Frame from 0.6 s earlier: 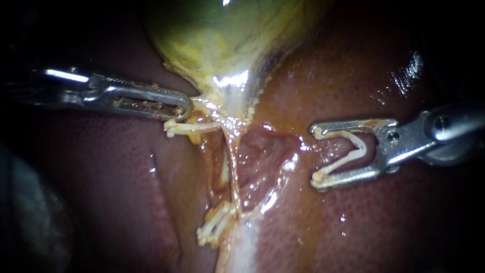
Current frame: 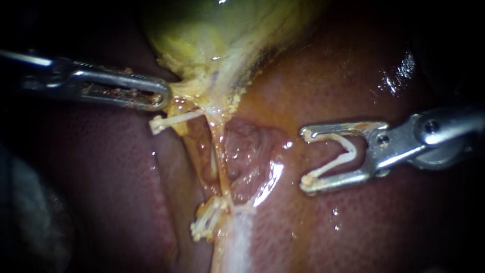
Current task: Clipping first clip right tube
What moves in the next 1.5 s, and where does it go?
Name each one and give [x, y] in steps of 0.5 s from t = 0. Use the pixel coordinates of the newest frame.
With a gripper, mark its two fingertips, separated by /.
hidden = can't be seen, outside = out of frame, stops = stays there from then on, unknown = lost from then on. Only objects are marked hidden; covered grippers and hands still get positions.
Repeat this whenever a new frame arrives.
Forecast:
white surgical clip: [330, 159] [269, 178] [241, 195] [230, 215]
right gripper: [300, 132]/[302, 187] [247, 157]/[240, 205] [218, 175]/[212, 220] [203, 195]/[200, 239]

